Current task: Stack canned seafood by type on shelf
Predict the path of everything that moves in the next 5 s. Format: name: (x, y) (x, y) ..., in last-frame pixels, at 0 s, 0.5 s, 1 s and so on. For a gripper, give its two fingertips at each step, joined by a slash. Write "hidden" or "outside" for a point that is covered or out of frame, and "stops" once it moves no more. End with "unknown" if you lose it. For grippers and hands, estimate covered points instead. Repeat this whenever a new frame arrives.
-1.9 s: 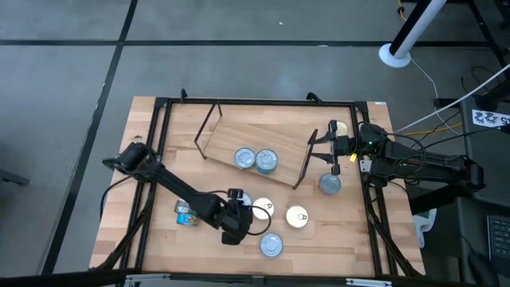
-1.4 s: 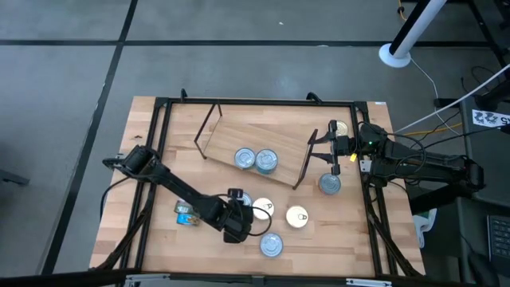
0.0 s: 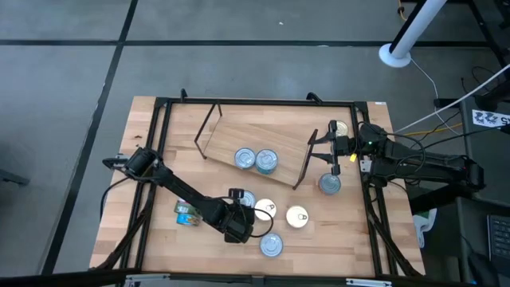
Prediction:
blue can with silver lid: (245, 201) (244, 199) (246, 197) (248, 192) (255, 175) (262, 164) (268, 158) stops
robot's left gripper: (245, 213)/(245, 213) (244, 209)/(244, 209) (245, 207)/(245, 207) (247, 203)/(247, 203) (252, 184)/(252, 184) (264, 167)/(264, 167) (266, 166)/(266, 166) (266, 167)/(266, 167) (266, 166)/(266, 169) (271, 170)/(269, 178) (267, 203)/(265, 213)

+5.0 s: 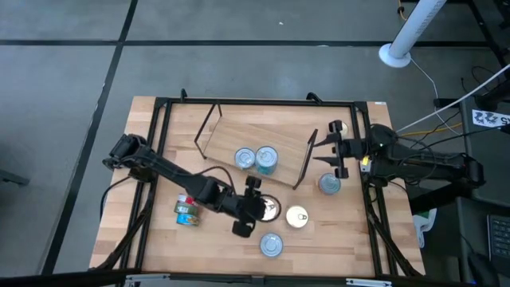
gold pull-tab can: (265, 210) (265, 210) (265, 210) (265, 206) (263, 203) (263, 200) (264, 198) (267, 197) (270, 196) stops
robot's left gripper: (267, 203)/(265, 213) (262, 215)/(260, 223) (261, 215)/(258, 223) (260, 214)/(260, 214) (261, 213)/(261, 213) (262, 209)/(262, 209) (264, 205)/(264, 205) (266, 202)/(266, 202) (268, 200)/(268, 200) stops
robot's right gripper: (314, 158)/(312, 147) (308, 184)/(306, 174) (289, 203)/(286, 194) (282, 212)/(278, 203) (281, 209)/(277, 201) (280, 209)/(275, 195) (279, 212)/(273, 199) (275, 208)/(270, 194) stops

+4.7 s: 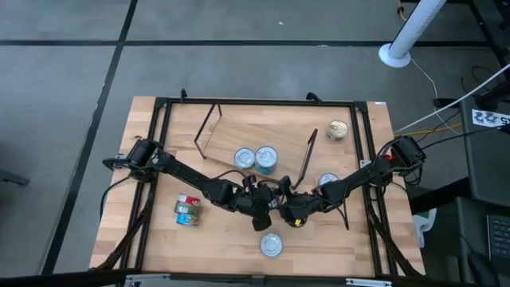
gold pull-tab can: (272, 197) (271, 199) (269, 202) (268, 203) (267, 203) (264, 202) (246, 188) (229, 162) (225, 153) (222, 149) (221, 145)
robot's left gripper: (271, 201)/(271, 201) (271, 201)/(271, 202) (264, 200)/(265, 211) (260, 199)/(260, 213) (261, 198)/(261, 211) (259, 199)/(258, 209) (243, 185)/(243, 195) (225, 159)/(226, 168) (219, 149)/(220, 159) (221, 146)/(222, 155) (221, 140)/(225, 153)
robot's right gripper: (274, 206)/(270, 193) (273, 205)/(270, 197) (270, 207)/(268, 198) (266, 210)/(265, 200) (264, 209)/(263, 198) (263, 212)/(262, 197) (272, 208)/(270, 191) (284, 202)/(282, 184) (290, 199)/(287, 181) stops

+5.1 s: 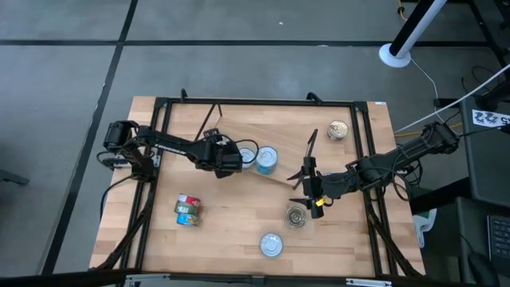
gold pull-tab can: (296, 217) (296, 217) (296, 217) (296, 217) (296, 217) (296, 217) (296, 217) (295, 215) (293, 211) (291, 208) (292, 207)
robot's left gripper: (221, 141)/(225, 154) (224, 147)/(227, 161) (235, 151)/(240, 166) (260, 168)/(266, 184) (287, 198)/(284, 214) (289, 212)/(284, 222) (287, 216)/(281, 222) (288, 216)/(283, 221) (286, 217)/(282, 221) (284, 216)/(284, 217) (287, 217)/(287, 217)
robot's right gripper: (290, 199)/(287, 181) (290, 199)/(288, 181) (294, 198)/(292, 180) (302, 209)/(297, 191) (317, 211)/(310, 195) (316, 212)/(310, 195) (310, 214)/(305, 197) (310, 214)/(304, 198) (311, 214)/(305, 198) (314, 221)/(308, 204) (308, 215)/(303, 200)

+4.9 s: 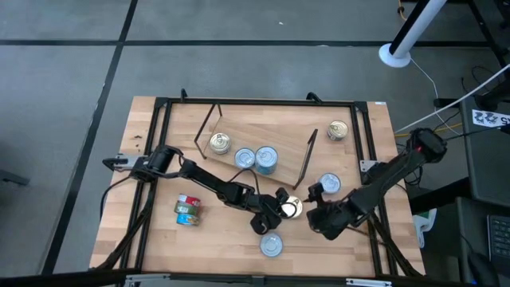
gold pull-tab can: (292, 207) (292, 206) (292, 202) (293, 200) (294, 199) (294, 199) (294, 199) (293, 199) stops
robot's left gripper: (286, 217)/(286, 217) (290, 215)/(290, 215) (292, 209)/(292, 209) (292, 206)/(292, 207) (292, 205)/(292, 205) (292, 205)/(292, 205) (292, 205)/(292, 205) (292, 205)/(292, 205) (292, 205)/(292, 205) (293, 202)/(292, 205) (291, 199)/(287, 210)
robot's right gripper: (309, 217)/(304, 201) (306, 216)/(301, 202) (302, 217)/(300, 201) (301, 218)/(300, 202) (301, 219)/(301, 204) (298, 215)/(299, 201) (299, 214)/(299, 200) (298, 210)/(298, 198) (296, 204)/(296, 193) stops

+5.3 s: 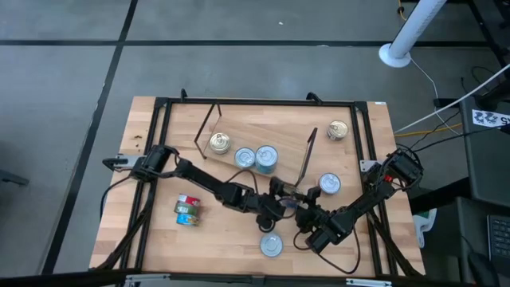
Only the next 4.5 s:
gold pull-tab can: (290, 199) (290, 199) (290, 199) (289, 199) (289, 199) (284, 193) (262, 173) (232, 152) (223, 143) (220, 137)
robot's left gripper: (290, 196)/(286, 208) (290, 197)/(286, 209) (290, 197)/(285, 208) (290, 198)/(286, 205) (289, 201)/(285, 209) (283, 195)/(279, 203) (262, 174)/(259, 183) (229, 151)/(229, 161) (219, 140)/(221, 150) (220, 137)/(222, 147)
robot's right gripper: (294, 205)/(296, 196) (294, 204)/(296, 196) (293, 205)/(295, 196) (293, 205)/(295, 196) (295, 208)/(296, 196) (300, 205)/(302, 191) (304, 204)/(306, 188) stops

